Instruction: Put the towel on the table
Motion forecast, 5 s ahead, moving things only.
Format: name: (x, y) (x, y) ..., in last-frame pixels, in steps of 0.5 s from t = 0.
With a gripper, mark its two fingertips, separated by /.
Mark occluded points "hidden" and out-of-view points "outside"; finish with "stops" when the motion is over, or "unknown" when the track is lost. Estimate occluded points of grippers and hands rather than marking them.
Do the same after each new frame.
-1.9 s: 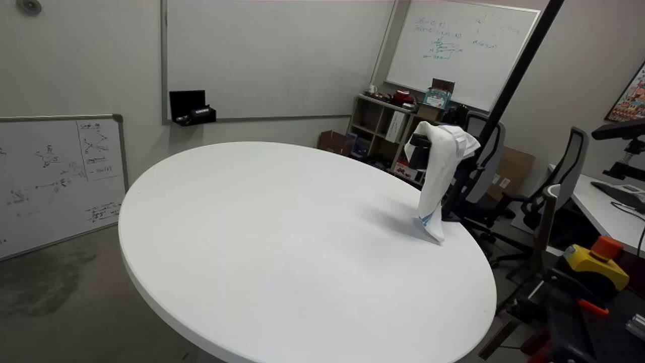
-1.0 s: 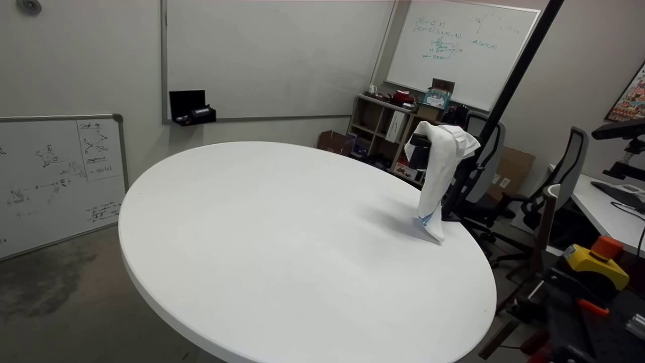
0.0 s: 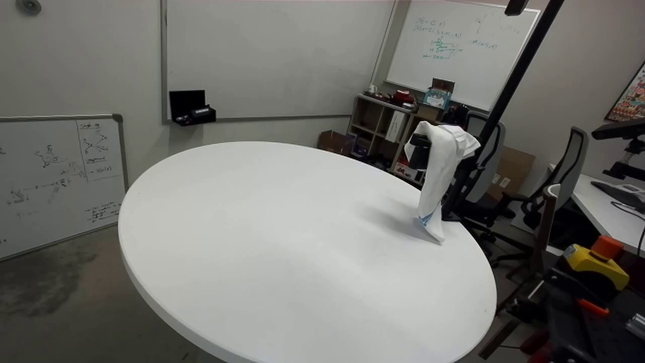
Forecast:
gripper: (509, 17)/outside (500, 51)/(467, 43) (495, 74)/(467, 71) (474, 94)/(447, 94) (456, 106)/(430, 111) (450, 116)/(424, 122) (450, 121)/(424, 127) (452, 124)/(426, 131) (446, 128)/(431, 132) (438, 132)/(438, 133) (433, 121)/(433, 121)

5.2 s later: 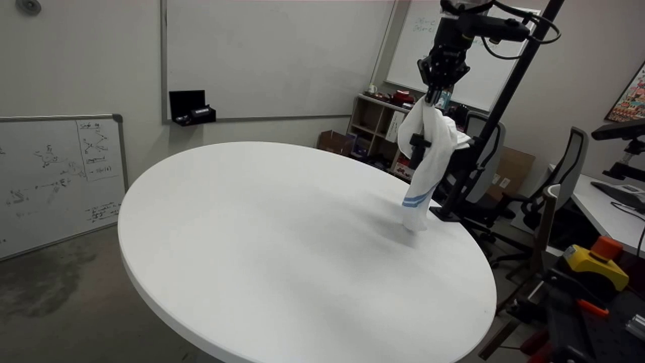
white towel with blue stripes: (428, 155) (379, 116) (409, 131) (445, 150) (480, 172) (515, 213) (532, 237) (478, 252) (446, 258) (430, 260) (415, 260)
gripper: (430, 104)/(429, 104) (420, 35)/(419, 34) outside outside outside outside (636, 74)/(635, 73) (551, 141)/(550, 141) (511, 163)/(510, 163) (467, 152)/(465, 152) (445, 161)/(444, 162)

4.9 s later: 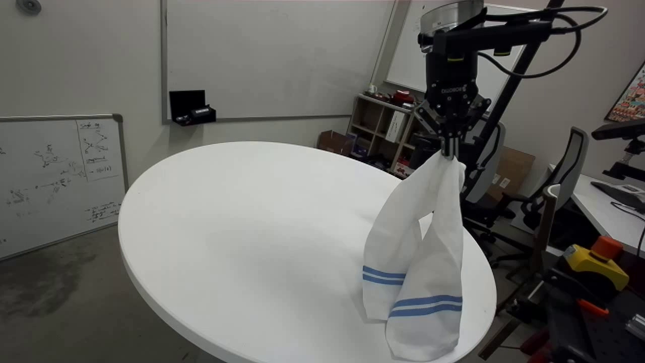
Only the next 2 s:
white towel with blue stripes: (419, 260) (404, 257) (389, 249) (384, 261) (384, 261)
gripper: (451, 158)/(450, 159) (425, 162)/(424, 162) (409, 156)/(401, 156) (411, 150)/(381, 152) (409, 135)/(366, 134)

